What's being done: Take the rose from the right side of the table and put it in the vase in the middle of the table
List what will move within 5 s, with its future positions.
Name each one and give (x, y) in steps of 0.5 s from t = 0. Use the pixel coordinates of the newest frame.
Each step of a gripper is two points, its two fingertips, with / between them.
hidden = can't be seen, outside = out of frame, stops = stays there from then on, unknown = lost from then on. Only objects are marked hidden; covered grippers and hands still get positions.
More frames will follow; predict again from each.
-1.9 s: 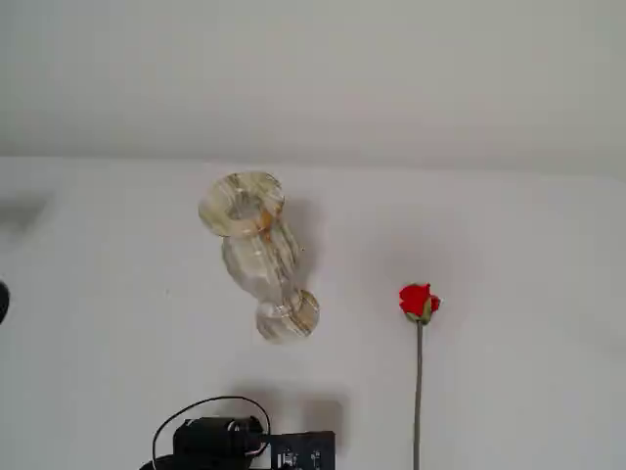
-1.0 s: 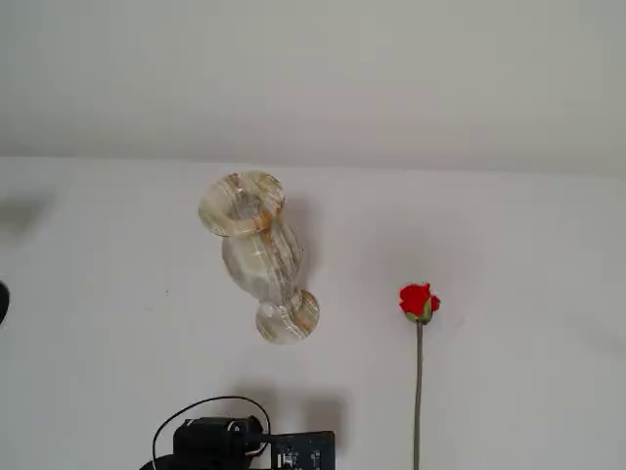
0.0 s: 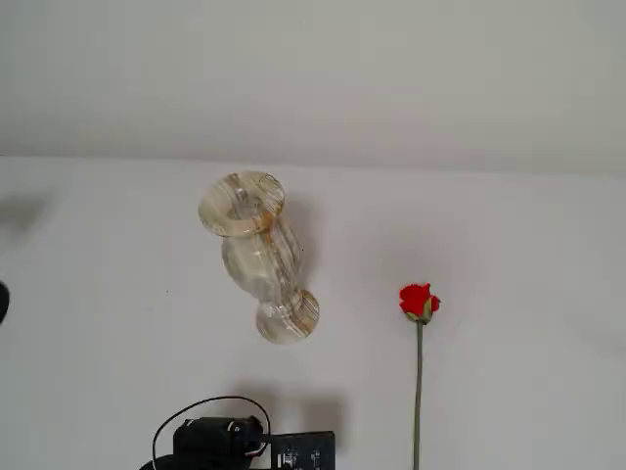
red rose with stem: (419, 374) (419, 374) (419, 374) (419, 374) (419, 374) (419, 374) (407, 373) (400, 370) (430, 258) (279, 110) (162, 80)
black robot gripper: outside outside outside (380, 276)/(373, 271) (421, 313)/(385, 305) (444, 321)/(393, 321) (406, 319)/(392, 322) (386, 311)/(375, 316) (433, 200)/(418, 200) (256, 50)/(240, 54) (130, 27)/(115, 36)

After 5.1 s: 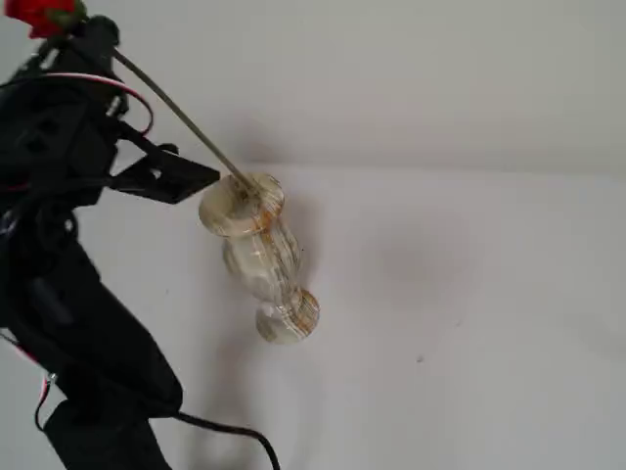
red rose with stem: (143, 80) (185, 121) (206, 141) (220, 160) (251, 173) (263, 178) stops
black robot gripper: (110, 29)/(95, 39) (185, 56)/(148, 74) (237, 39)/(161, 82) (245, 40)/(164, 97) (269, 58)/(199, 113) outside outside outside (121, 378)/(176, 464) outside outside

